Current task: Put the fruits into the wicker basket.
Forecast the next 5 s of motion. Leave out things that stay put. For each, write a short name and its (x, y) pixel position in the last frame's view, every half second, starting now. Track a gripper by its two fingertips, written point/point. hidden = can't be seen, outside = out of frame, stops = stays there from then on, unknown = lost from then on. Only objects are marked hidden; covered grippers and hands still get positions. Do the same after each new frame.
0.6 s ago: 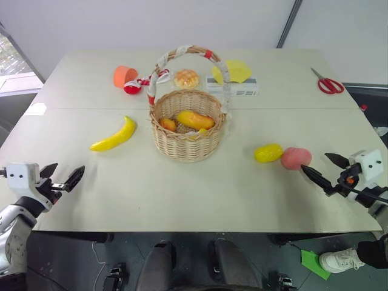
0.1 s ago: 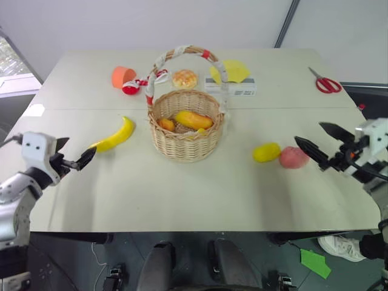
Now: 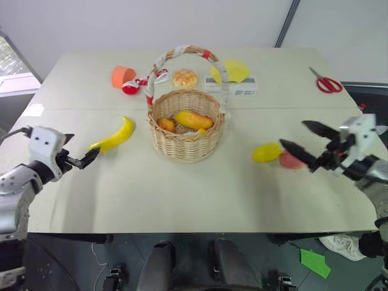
yellow banana: (115, 136) (115, 135) (114, 133) (139, 115) (186, 111) (185, 122) (186, 127) stops
yellow lemon: (267, 153) (267, 153) (267, 153) hidden hidden (267, 153) (267, 153) (251, 144) (223, 129) (177, 107) (176, 123)
pink peach: (295, 158) (295, 158) (295, 158) hidden hidden hidden (295, 158) (292, 157) (287, 155) hidden (290, 156)
left gripper: (75, 134)/(101, 147) (95, 132)/(112, 143) (115, 131)/(123, 139) (137, 115)/(146, 124) (185, 106)/(193, 121) (191, 116)/(197, 142) (195, 134)/(201, 165) (180, 134)/(190, 161) (152, 122)/(168, 142) (157, 127)/(173, 148) (186, 135)/(201, 161)
right gripper: (301, 121)/(279, 139) (255, 134)/(238, 159) (208, 146)/(198, 178) (215, 136)/(204, 166) (226, 129)/(213, 158) (254, 135)/(242, 162) (265, 137)/(258, 163) (248, 129)/(244, 154) (222, 118)/(219, 139) (203, 97)/(192, 120) (264, 115)/(247, 142)

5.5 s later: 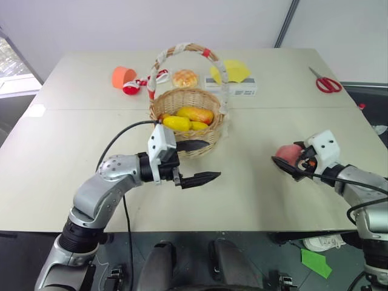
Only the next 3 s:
yellow banana: (186, 127) (186, 127) (186, 127) (185, 127) (182, 126) (210, 119) (269, 110)
yellow lemon: (176, 123) (176, 123) (176, 123) (175, 121) (172, 119) (201, 110) (267, 100)
pink peach: (290, 156) (283, 150) (209, 114) (191, 109) (201, 115) (231, 112) (292, 109)
wicker basket with handle: (187, 111) (187, 111) (187, 111) (185, 111) (182, 110) (214, 104) (279, 97)
left gripper: (210, 144)/(221, 173) (195, 136)/(207, 162) (158, 127)/(174, 148) (154, 124)/(172, 145) (159, 121)/(176, 141) (164, 120)/(181, 140) (172, 117)/(189, 137)
right gripper: (293, 142)/(271, 157) (286, 140)/(263, 153) (211, 102)/(189, 121) (200, 91)/(180, 106) (225, 90)/(204, 100) (251, 92)/(244, 97) (317, 95)/(311, 98)

